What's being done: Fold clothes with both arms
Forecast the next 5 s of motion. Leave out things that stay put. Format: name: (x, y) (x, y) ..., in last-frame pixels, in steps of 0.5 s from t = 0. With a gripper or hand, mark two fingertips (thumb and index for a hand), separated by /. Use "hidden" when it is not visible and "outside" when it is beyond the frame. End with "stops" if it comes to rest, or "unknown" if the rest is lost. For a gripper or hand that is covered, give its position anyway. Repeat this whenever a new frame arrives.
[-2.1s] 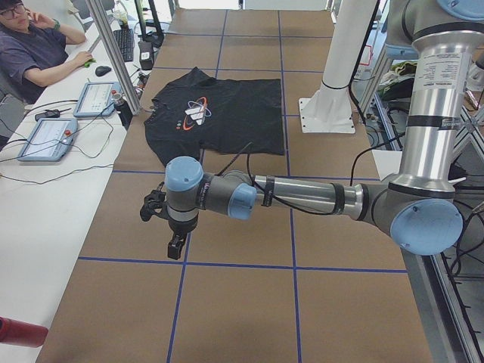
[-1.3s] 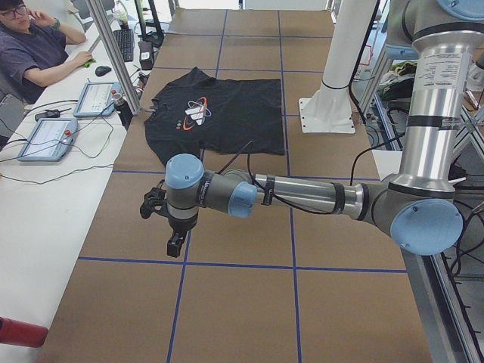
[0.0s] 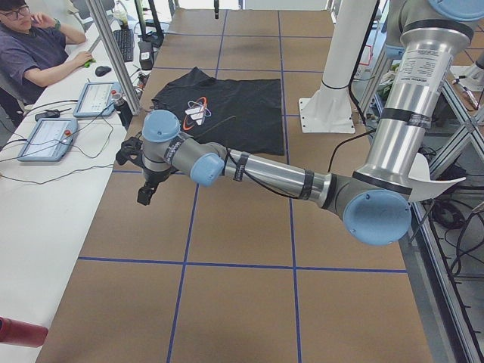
human hand on the right: (32, 23)/(29, 16) (32, 23)/(29, 16) (33, 23)/(29, 16) (33, 23)/(29, 15) (33, 23)/(29, 15) (33, 23)/(29, 15) (32, 22)/(28, 14) (31, 21)/(26, 12) (31, 19)/(25, 11) (31, 18)/(23, 9) (32, 17)/(22, 7)
robot's left gripper: (147, 201)/(162, 180) (145, 189)/(159, 169) (147, 187)/(158, 167) stops
robot's right gripper: (217, 19)/(217, 13) (206, 32)/(204, 26) (198, 52)/(196, 45) (195, 64)/(192, 57) (196, 68)/(193, 61) (196, 69)/(194, 63) (196, 71)/(195, 66) (197, 71)/(196, 68) (197, 70)/(196, 68) (195, 68)/(195, 68) (192, 66)/(192, 66)

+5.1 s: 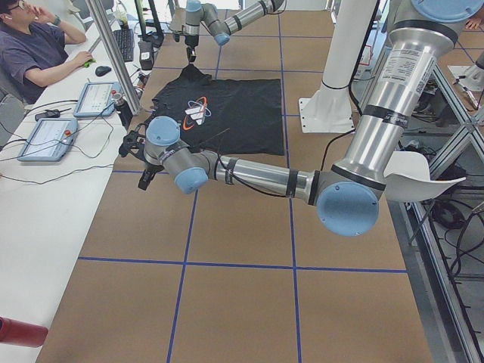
robot's left gripper: (146, 185)/(157, 164) (146, 186)/(158, 166) (146, 187)/(158, 167) (146, 187)/(158, 167) (146, 187)/(157, 167) (145, 180)/(154, 160) (143, 163)/(151, 144) (150, 163)/(157, 146) (159, 165)/(165, 150) (162, 169)/(167, 155) (164, 172)/(169, 159)
robot's right gripper: (191, 68)/(191, 67) (188, 80)/(188, 80) (184, 90)/(184, 90) (183, 92)/(183, 92) (180, 92)/(178, 86) (181, 75)/(181, 69) (189, 63)/(191, 59) (192, 61)/(194, 58) stops

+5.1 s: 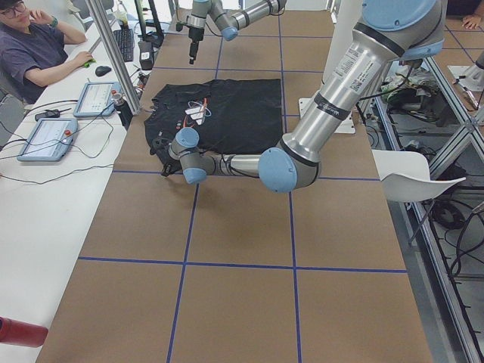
robot's left gripper: (164, 172)/(170, 160) (165, 172)/(169, 162) (165, 172)/(169, 162) (166, 175)/(170, 165) (167, 174)/(170, 166) (168, 171)/(169, 169) (168, 168)/(168, 167) (168, 158)/(168, 158) (170, 142)/(170, 142) (181, 122)/(181, 121) (182, 113)/(182, 113)

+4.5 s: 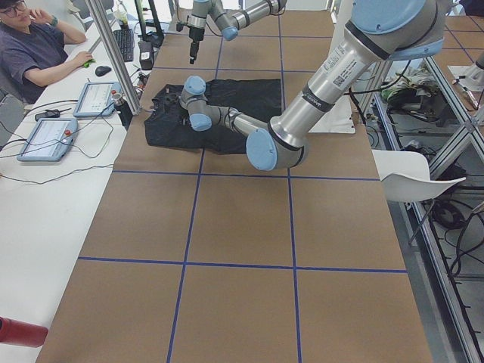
human hand on the left: (88, 54)/(93, 58) (88, 54)/(93, 58) (88, 54)/(93, 58) (88, 54)/(93, 58) (88, 54)/(93, 58) (88, 54)/(93, 58) (88, 54)/(93, 58) (81, 56)/(85, 61) (73, 59)/(79, 64) (72, 58)/(77, 63) (69, 57)/(75, 62)
human hand on the right: (31, 20)/(26, 11) (31, 20)/(26, 11) (32, 20)/(26, 11) (32, 20)/(26, 11) (32, 20)/(27, 11) (34, 19)/(28, 11) (38, 21)/(34, 15) (50, 41)/(44, 43) (61, 60)/(54, 70) (61, 59)/(54, 68) (62, 60)/(59, 71)
robot's left gripper: (181, 120)/(181, 120) (182, 113)/(182, 113) (180, 109)/(180, 109) (179, 106)/(179, 106) (177, 106)/(177, 105) (178, 108)/(177, 95) (191, 113)/(190, 96) (214, 125)/(212, 107) (226, 136)/(225, 117) stops
robot's right gripper: (193, 64)/(195, 60) (193, 63)/(195, 59) (194, 63)/(196, 59) (194, 63)/(196, 59) (194, 64)/(197, 60) (195, 64)/(197, 60) (201, 61)/(204, 58) (215, 59)/(220, 57) (242, 64)/(244, 60) (265, 72)/(266, 68) (277, 77)/(278, 72)

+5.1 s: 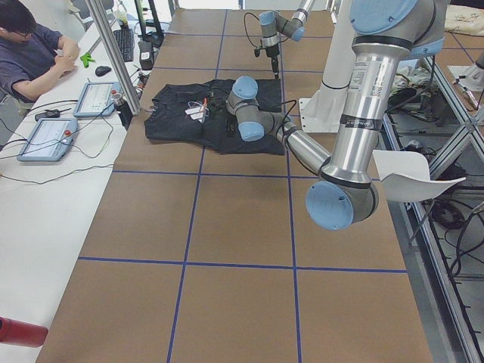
robot's left gripper: (227, 133)/(226, 115) (227, 134)/(226, 115) (227, 135)/(227, 116) (228, 135)/(227, 116) (228, 135)/(227, 116) (228, 135)/(227, 116) (228, 135)/(227, 116) (228, 136)/(227, 117) (229, 137)/(228, 118) (236, 143)/(235, 124) (258, 146)/(257, 128)

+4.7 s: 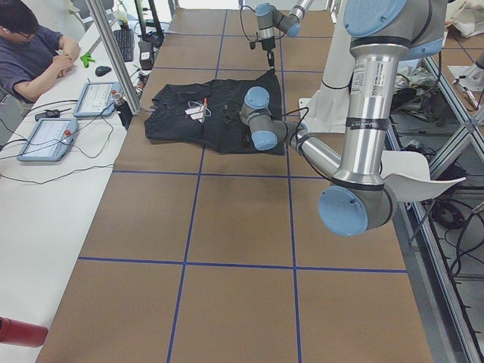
robot's left gripper: (244, 144)/(243, 126) (264, 147)/(262, 130) (275, 150)/(272, 133) (279, 152)/(277, 136) (282, 154)/(280, 138) (282, 154)/(280, 140) (282, 151)/(280, 141) (281, 143)/(281, 142) (283, 139)/(283, 138) (288, 131)/(288, 130) (299, 130)/(298, 130)
robot's right gripper: (274, 72)/(274, 71) (274, 71)/(274, 71) (274, 69)/(274, 69) (273, 68)/(273, 67) (272, 67)/(272, 67) (272, 66)/(272, 66) (271, 65)/(271, 65) (271, 65)/(271, 65) (275, 63)/(275, 63) (282, 60)/(282, 60) (290, 54)/(290, 54)

